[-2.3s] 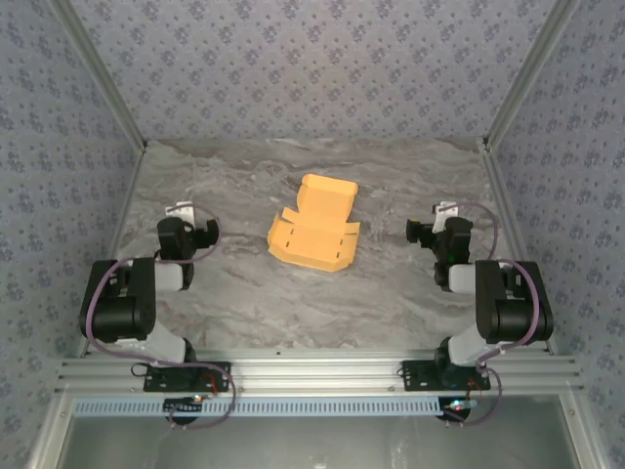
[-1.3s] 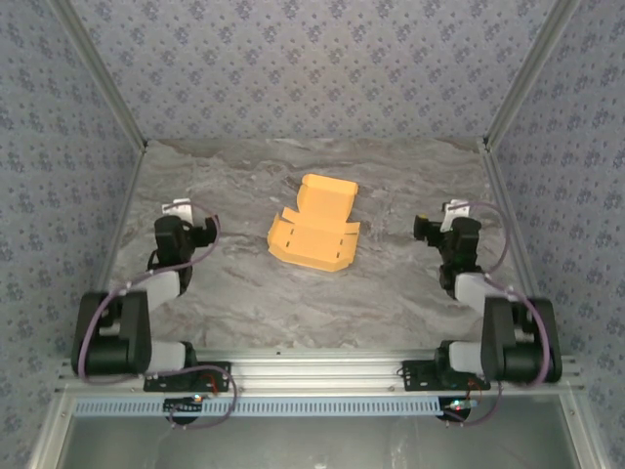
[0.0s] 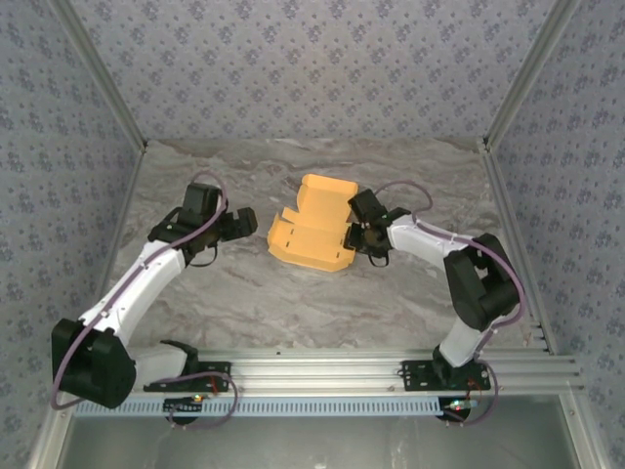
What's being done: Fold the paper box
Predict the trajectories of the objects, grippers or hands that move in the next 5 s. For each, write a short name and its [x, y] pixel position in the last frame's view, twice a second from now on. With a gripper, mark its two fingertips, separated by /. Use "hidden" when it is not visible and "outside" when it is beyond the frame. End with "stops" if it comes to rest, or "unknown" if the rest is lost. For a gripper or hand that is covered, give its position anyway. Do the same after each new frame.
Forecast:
orange paper box: [316, 227] [316, 231] [319, 251] [319, 256] [317, 255] [313, 247] [322, 236] [344, 265] [345, 269] [342, 274] [339, 264]
robot's left gripper: [216, 229]/[249, 221] [212, 225]/[246, 216] [214, 203]/[248, 197] [226, 216]/[258, 208] [233, 228]/[264, 219] [235, 215]/[266, 208] [245, 208]/[274, 210] [284, 216]/[307, 233] [296, 216]/[315, 231] [308, 231]/[312, 235] [302, 229]/[302, 229]
robot's right gripper: [351, 244]/[367, 249] [364, 232]/[364, 232] [351, 218]/[352, 217] [353, 210]/[380, 197] [360, 265]/[378, 277] [359, 244]/[359, 244] [354, 209]/[355, 209] [356, 226]/[356, 226] [354, 227]/[354, 227] [352, 229]/[357, 220] [336, 213]/[349, 208]

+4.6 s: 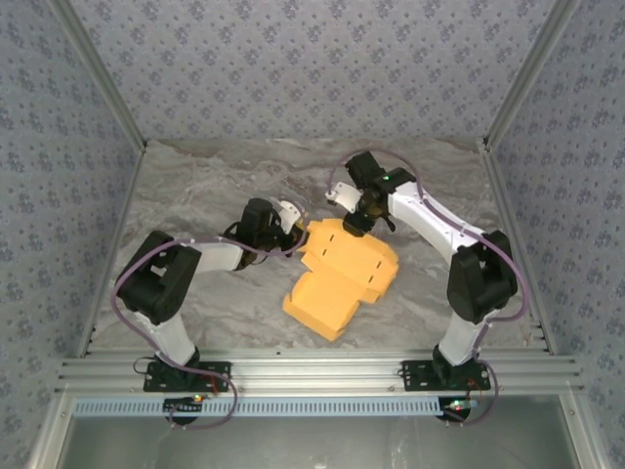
orange paper box: [341, 276] [339, 261] [345, 250] [349, 244] [349, 247] [348, 253] [347, 257] [356, 258] [364, 255] [359, 245] [356, 242]
robot's left gripper: [309, 233]/[310, 234] [299, 225]/[299, 225] [293, 225]/[293, 225] [292, 225]/[292, 225] [293, 226]/[293, 226] [303, 229]/[303, 229] [302, 233]/[302, 233] [298, 231]/[301, 232] [275, 227]/[299, 234] [283, 243]/[304, 257] [281, 246]/[302, 261]
robot's right gripper: [351, 228]/[358, 218] [329, 219]/[342, 217] [306, 242]/[324, 242] [306, 250]/[325, 247] [321, 243]/[340, 241] [318, 220]/[332, 236] [341, 201]/[348, 224] [346, 217]/[347, 220] [344, 219]/[344, 219] [340, 217]/[340, 217] [334, 212]/[334, 212]

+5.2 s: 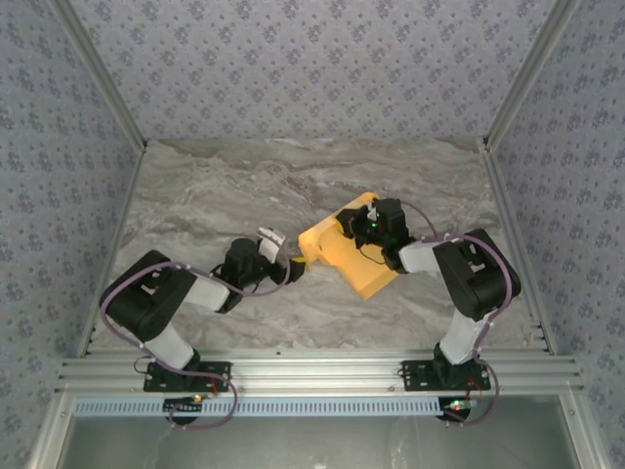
orange paper box: [355, 243] [355, 243] [349, 238] [347, 239] [346, 238] [343, 243] [340, 249] [334, 255] [326, 257] stops
robot's left gripper: [285, 245]/[305, 260] [298, 239]/[315, 254] [270, 244]/[292, 258] [280, 241]/[300, 255] [295, 239]/[310, 250] [295, 237]/[308, 244] [296, 239]/[308, 244] [289, 236]/[304, 241] [284, 232]/[296, 234] [274, 244]/[293, 248] [287, 236]/[294, 237]
robot's right gripper: [333, 217]/[333, 217] [333, 217]/[334, 217] [328, 214]/[328, 214] [321, 219]/[321, 219] [322, 219]/[322, 219] [316, 222]/[316, 222] [319, 226]/[319, 227] [316, 230]/[316, 232] [314, 235]/[314, 238] stops

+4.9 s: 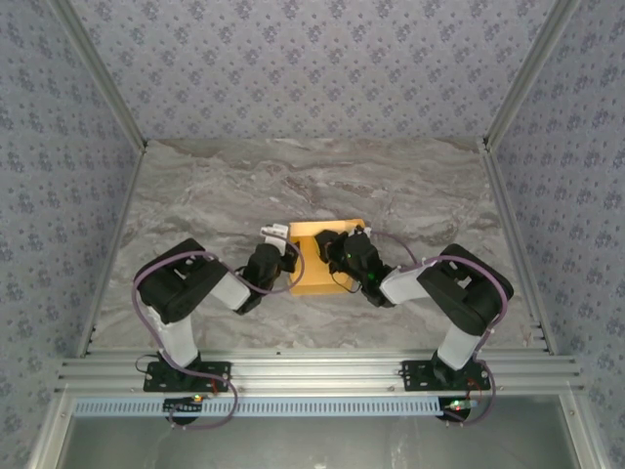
orange paper box: [326, 255] [313, 258] [310, 253] [310, 256] [311, 257] [310, 257] [309, 257] [308, 257] [308, 256] [304, 257] [303, 259]
robot's left gripper: [285, 238]/[294, 240] [288, 233]/[289, 233] [283, 230]/[284, 231] [285, 231]/[287, 231] [287, 230]/[291, 231] [284, 227]/[292, 229] [269, 228]/[284, 234] [276, 223]/[289, 230] [277, 228]/[290, 235] [281, 228]/[286, 231] [281, 233]/[288, 237]
robot's right gripper: [314, 236]/[314, 238] [311, 237]/[312, 243] [316, 239]/[319, 251] [353, 202]/[368, 210] [332, 213]/[349, 210] [313, 227]/[327, 221] [311, 227]/[324, 222] [310, 228]/[322, 222] [309, 229]/[321, 224] [305, 233]/[317, 228] [307, 235]/[318, 229]

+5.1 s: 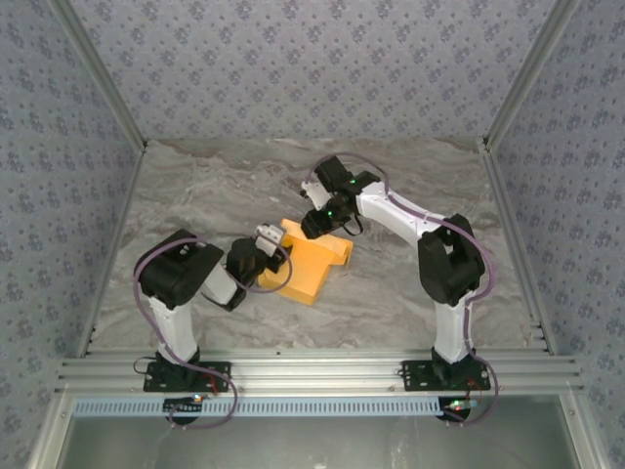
orange paper box: [304, 260] [304, 262] [306, 262] [307, 262] [303, 267] [300, 272] [292, 275] [291, 275] [293, 276] [300, 276] [308, 273]
robot's left gripper: [278, 234]/[289, 241] [268, 234]/[281, 241] [274, 233]/[283, 239] [279, 231]/[289, 238] [281, 245]/[290, 253] [273, 240]/[283, 248] [281, 240]/[287, 245] [288, 243]/[288, 243] [291, 242]/[292, 243] [297, 243]/[297, 244] [298, 239]/[300, 240]
robot's right gripper: [307, 234]/[318, 229] [307, 238]/[316, 233] [311, 240]/[319, 236] [314, 240]/[323, 237] [314, 244]/[323, 243] [313, 248]/[320, 248] [308, 255]/[316, 255] [309, 256]/[316, 255] [307, 253]/[316, 253] [299, 233]/[309, 233] [298, 231]/[307, 231]

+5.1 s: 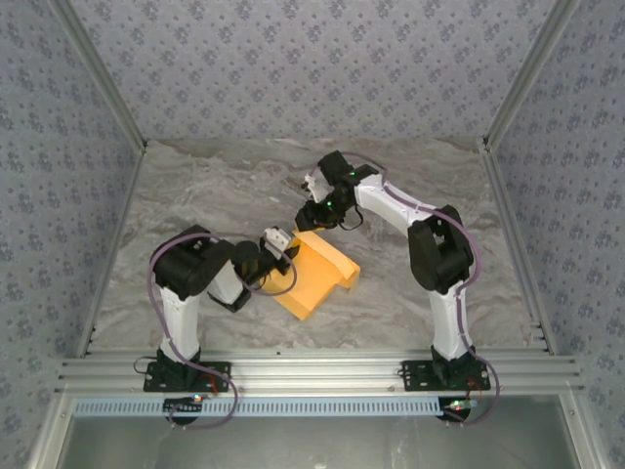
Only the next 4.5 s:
robot's left gripper: [298, 239]/[300, 240] [300, 239]/[301, 240] [302, 240]/[303, 242] [301, 243]/[304, 246] [297, 245]/[302, 251] [287, 241]/[294, 248] [265, 223]/[274, 229] [259, 230]/[268, 236] stops
robot's right gripper: [298, 232]/[307, 231] [296, 231]/[308, 229] [295, 230]/[308, 229] [295, 233]/[310, 231] [293, 236]/[308, 233] [295, 234]/[310, 231] [295, 233]/[311, 230] [291, 240]/[309, 233] [291, 245]/[309, 235] [294, 248]/[306, 239]

